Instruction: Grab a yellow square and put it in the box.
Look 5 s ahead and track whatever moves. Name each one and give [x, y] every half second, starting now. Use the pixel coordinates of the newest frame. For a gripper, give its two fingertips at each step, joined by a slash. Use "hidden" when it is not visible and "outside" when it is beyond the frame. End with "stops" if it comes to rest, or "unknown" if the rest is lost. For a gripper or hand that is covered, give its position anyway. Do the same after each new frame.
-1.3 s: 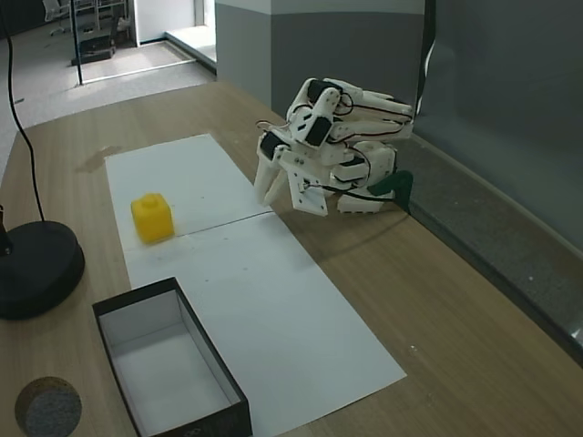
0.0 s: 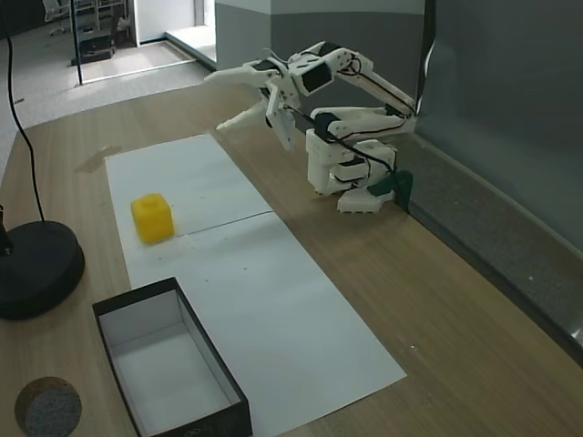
yellow block: [152, 218] [152, 218] [152, 218] [154, 218] [151, 207] [149, 219] [150, 253] [151, 286] [148, 325] [144, 350] [144, 350]
gripper: [216, 130]/[194, 94] [195, 158]/[148, 147] [178, 191]/[126, 197] [178, 207]/[128, 217] [168, 217]/[146, 221] [229, 162]/[206, 152] [210, 260]/[186, 259] [156, 308]/[126, 308] [169, 269]/[105, 266] [144, 60]/[144, 60] [246, 19]/[246, 19]

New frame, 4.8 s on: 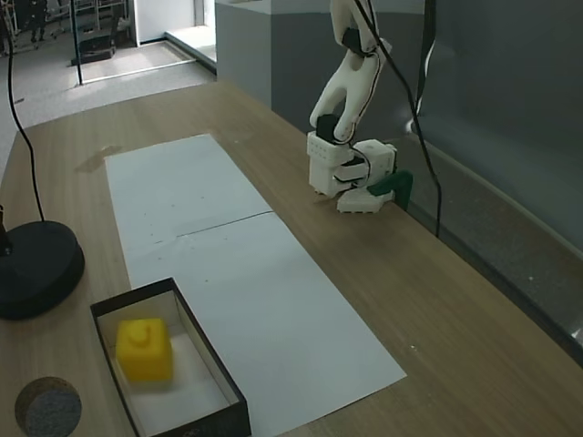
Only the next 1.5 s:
gripper: outside [261, 51]/[261, 50] [236, 157]/[236, 157] [255, 206]/[255, 206]

